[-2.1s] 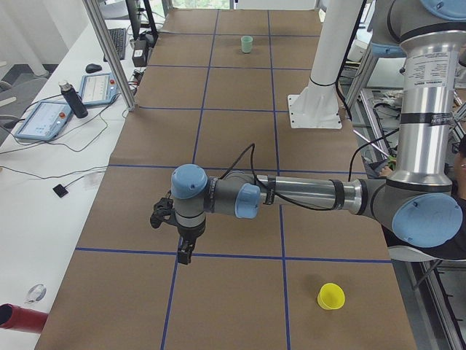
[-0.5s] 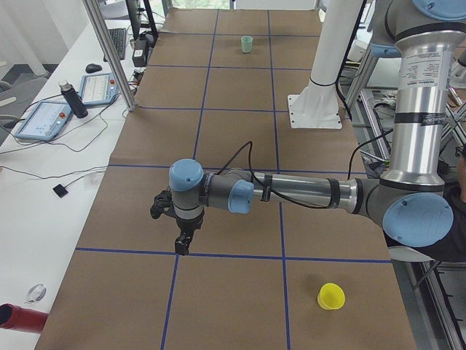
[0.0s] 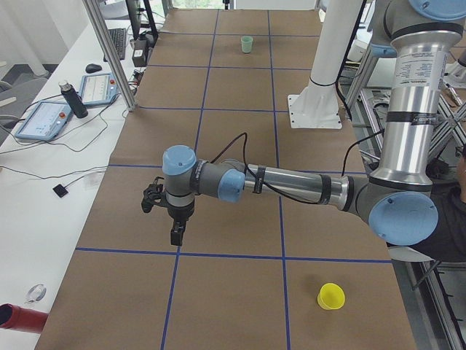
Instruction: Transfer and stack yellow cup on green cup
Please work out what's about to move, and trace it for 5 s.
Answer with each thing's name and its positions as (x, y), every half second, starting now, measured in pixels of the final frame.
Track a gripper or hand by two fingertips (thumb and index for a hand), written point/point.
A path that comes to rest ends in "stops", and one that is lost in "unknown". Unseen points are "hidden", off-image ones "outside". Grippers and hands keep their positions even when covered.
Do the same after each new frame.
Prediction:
robot's left gripper: (179, 244)/(186, 221) (185, 234)/(182, 214) (211, 245)/(196, 230) (250, 247)/(228, 238) (270, 235)/(246, 232) (288, 230)/(263, 231) (297, 225)/(273, 229) (309, 239)/(286, 247) (318, 258)/(295, 268) (322, 270)/(300, 280) (327, 283)/(306, 295)
robot's right gripper: (226, 10)/(224, 4) (223, 22)/(219, 17) (221, 38)/(216, 32) (221, 47)/(215, 41) (221, 48)/(215, 42) (221, 49)/(215, 43) (222, 49)/(215, 43) (222, 49)/(215, 43) (223, 51)/(216, 45) stops

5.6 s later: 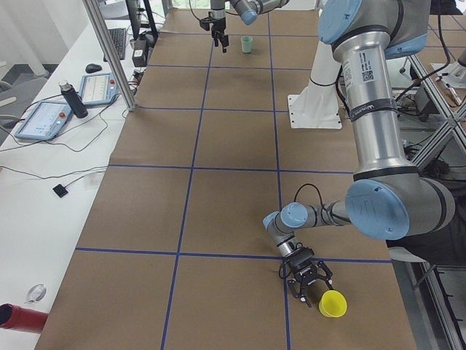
yellow cup: (333, 303) (333, 303) (333, 303) (333, 303) (333, 303) (334, 304) (336, 305) (342, 307) (352, 310) (345, 305) (308, 283)
robot's left gripper: (332, 293)/(311, 307) (336, 292)/(315, 307) (342, 296)/(322, 312) (347, 301)/(327, 319) (348, 302)/(328, 320) (347, 303)/(329, 319) (347, 306)/(331, 319) (351, 311)/(337, 324) (367, 317)/(351, 331) (361, 307)/(343, 319) (310, 290)/(290, 296)

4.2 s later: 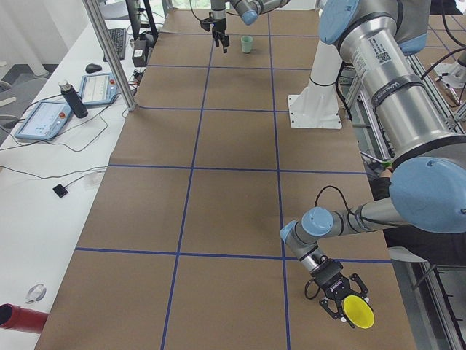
yellow cup: (357, 311) (334, 299) (282, 265) (227, 228) (193, 192) (186, 155) (189, 124) (201, 104) (212, 93) (222, 81) (224, 84)
robot's left gripper: (371, 314)/(355, 328) (340, 301)/(321, 310) (277, 275)/(258, 277) (218, 235)/(202, 231) (189, 205)/(180, 196) (178, 172)/(172, 161) (186, 135)/(186, 124) (196, 112)/(200, 102) (210, 93)/(216, 82) (216, 84)/(225, 76) (219, 88)/(228, 81)
robot's right gripper: (225, 54)/(218, 48) (225, 54)/(218, 48) (224, 53)/(217, 47) (221, 49)/(214, 43) (219, 45)/(213, 39) (217, 40)/(212, 33) (217, 39)/(212, 32) (216, 40)/(213, 33) (217, 44)/(213, 38) (217, 49)/(213, 43) (214, 50)/(210, 46)

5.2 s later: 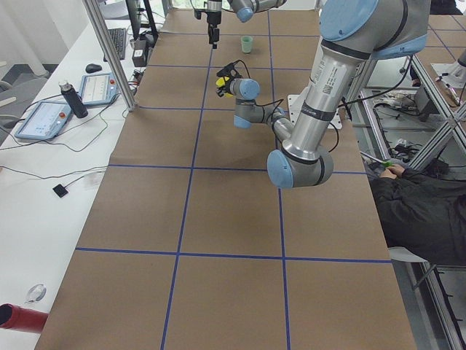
robot's left gripper: (219, 89)/(228, 81) (219, 87)/(229, 80) (218, 86)/(228, 79) (215, 87)/(226, 80) (222, 87)/(233, 81) (223, 86)/(234, 80) (224, 85)/(234, 79) (226, 85)/(237, 79) stops
robot's right gripper: (209, 51)/(205, 46) (203, 56)/(200, 53) (208, 63)/(208, 62) (214, 67)/(214, 67) (221, 72)/(221, 71) (225, 75)/(225, 74) (228, 77)/(228, 76) (229, 79)/(229, 77) stops

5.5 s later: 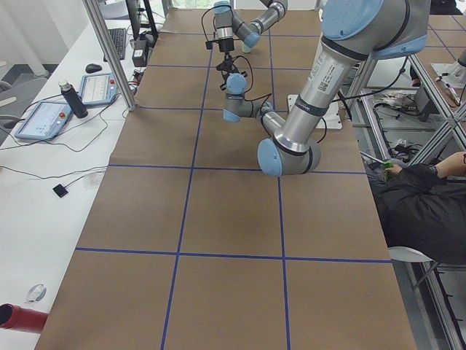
yellow cup: hidden hidden hidden hidden hidden hidden hidden hidden (223, 66) (216, 58) (207, 49)
robot's left gripper: (228, 83)/(238, 77) (228, 83)/(238, 77) (228, 83)/(238, 77) (228, 83)/(238, 77) (226, 83)/(241, 75) (227, 84)/(241, 74) (227, 83)/(241, 73) (228, 82)/(242, 72) (225, 84)/(239, 74) (204, 99)/(217, 87) (178, 119)/(189, 106)
robot's right gripper: (230, 80)/(230, 79) (230, 79)/(230, 79) (231, 79)/(231, 79) (231, 79)/(231, 79) (231, 79)/(231, 79) (231, 78)/(231, 78) (229, 75)/(229, 75) (229, 74)/(229, 74) (224, 68)/(224, 68) (213, 55)/(213, 55) (203, 44)/(202, 44)

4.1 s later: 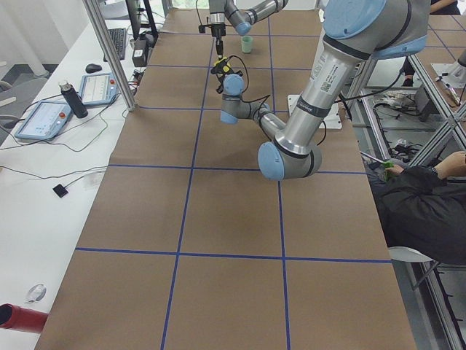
yellow cup: (223, 66) (214, 56) (206, 47) (212, 39) (222, 32) (230, 27) (233, 27) (238, 29) (240, 29) stops
human hand on the right: outside outside (458, 171)/(462, 165) (452, 174)/(458, 170) (446, 177)/(452, 176) (441, 179)/(448, 179) stops
robot's left gripper: (223, 86)/(236, 75) (199, 104)/(211, 92) (174, 123)/(185, 109) (156, 138)/(165, 125) (149, 153)/(157, 139) (143, 161)/(154, 147) stops
robot's right gripper: (222, 65)/(222, 65) (211, 53)/(211, 53) (202, 43)/(201, 43) (210, 36)/(209, 35) (220, 28)/(220, 28) (227, 22)/(227, 22) (231, 24)/(231, 24) (235, 26)/(235, 25) (238, 25)/(238, 25) stops

